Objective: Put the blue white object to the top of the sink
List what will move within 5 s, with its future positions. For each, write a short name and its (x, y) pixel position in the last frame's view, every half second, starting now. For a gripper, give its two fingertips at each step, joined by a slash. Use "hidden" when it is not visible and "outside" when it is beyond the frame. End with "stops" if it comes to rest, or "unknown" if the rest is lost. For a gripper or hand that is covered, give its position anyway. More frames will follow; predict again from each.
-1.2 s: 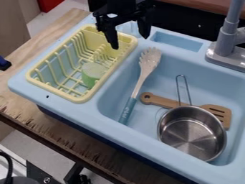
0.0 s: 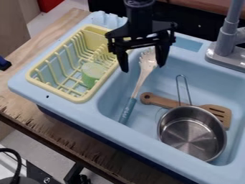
white pasta spoon with blue handle: (139, 87) (139, 87) (139, 87) (139, 87) (139, 87) (140, 88) (140, 79) (136, 63) (141, 56) (146, 49) (145, 39)
black robot gripper: (126, 72)/(161, 67) (126, 76)/(161, 72) (127, 80)/(160, 77) (129, 86)/(161, 85) (132, 89)/(157, 87) (135, 90)/(153, 89) (134, 86)/(147, 83) (131, 73)/(142, 69) (137, 68)/(147, 61) (142, 62)/(151, 54) (142, 51)/(149, 43)

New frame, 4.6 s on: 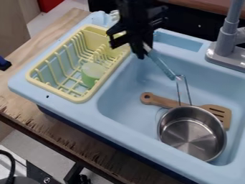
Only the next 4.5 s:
white pasta spoon with blue handle: (145, 46) (145, 37) (145, 26) (150, 27) (153, 27) (153, 31) (152, 36) stops
black robot gripper: (141, 59)/(150, 50) (142, 49)/(149, 42) (143, 39)/(148, 32) (148, 39)/(151, 32) (150, 39)/(153, 32) (149, 41)/(157, 27) (147, 47)/(161, 27) (144, 57)/(165, 40) (143, 70)/(172, 56) (128, 79)/(163, 70)

